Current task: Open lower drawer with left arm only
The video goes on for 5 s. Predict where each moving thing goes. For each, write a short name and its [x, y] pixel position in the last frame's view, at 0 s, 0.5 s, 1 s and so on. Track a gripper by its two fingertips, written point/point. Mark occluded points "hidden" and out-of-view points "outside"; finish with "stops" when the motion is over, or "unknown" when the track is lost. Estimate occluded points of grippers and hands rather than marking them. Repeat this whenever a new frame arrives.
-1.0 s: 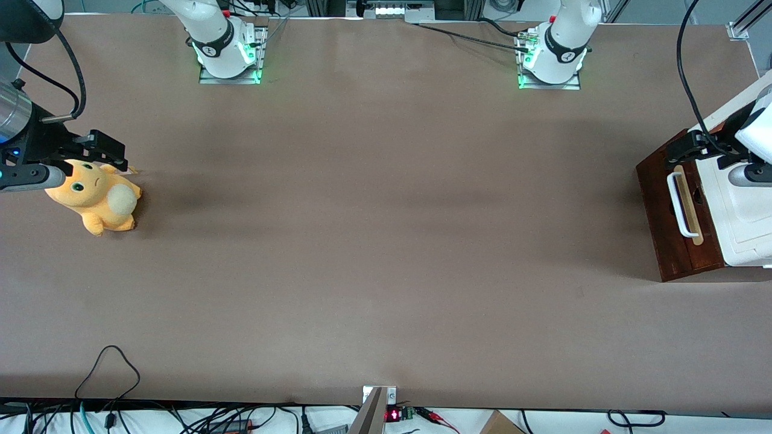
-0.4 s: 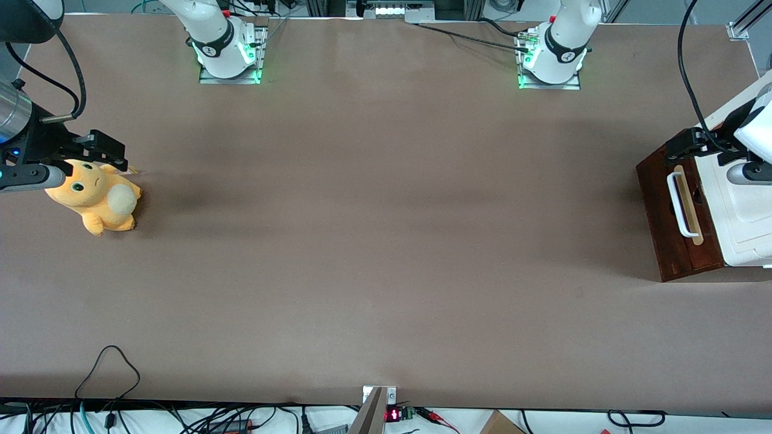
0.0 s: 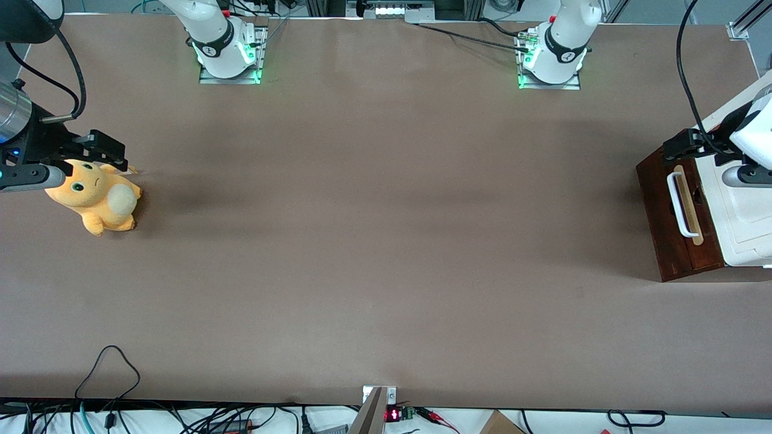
gripper: [665, 161]/[715, 161] [662, 162]/[711, 163] [664, 160]/[723, 158] [652, 175]/[706, 163] [641, 178]/[679, 162] [646, 194]/[675, 182] [652, 204]/[677, 193] [669, 205]/[694, 195] [676, 206]/[694, 199] [683, 207]/[697, 201] [685, 207]/[696, 203]

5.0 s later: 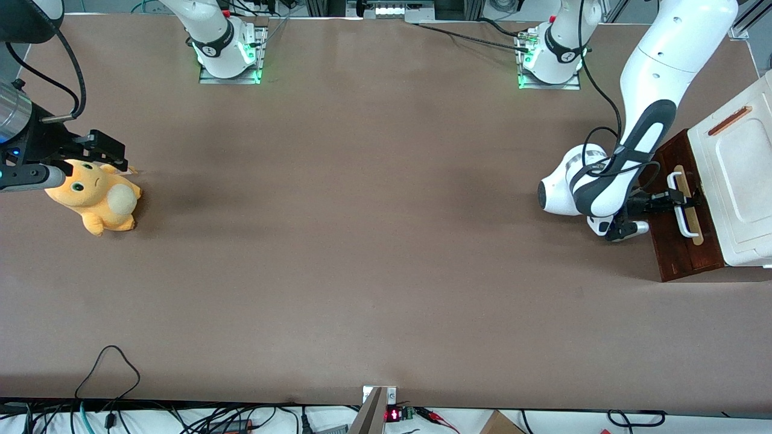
wooden drawer with white handle: [735, 205] [735, 205] [734, 205] [729, 205] [705, 205] [668, 205] [663, 206] stops
gripper: [685, 207]/[696, 203] [687, 207]/[694, 204] [688, 207]/[693, 205] [684, 208]/[689, 206] [661, 210]/[665, 208] [616, 211]/[620, 209] [611, 211]/[620, 207] [602, 216]/[627, 206] [602, 218]/[632, 208] [600, 220]/[643, 212] [615, 207]/[664, 201]

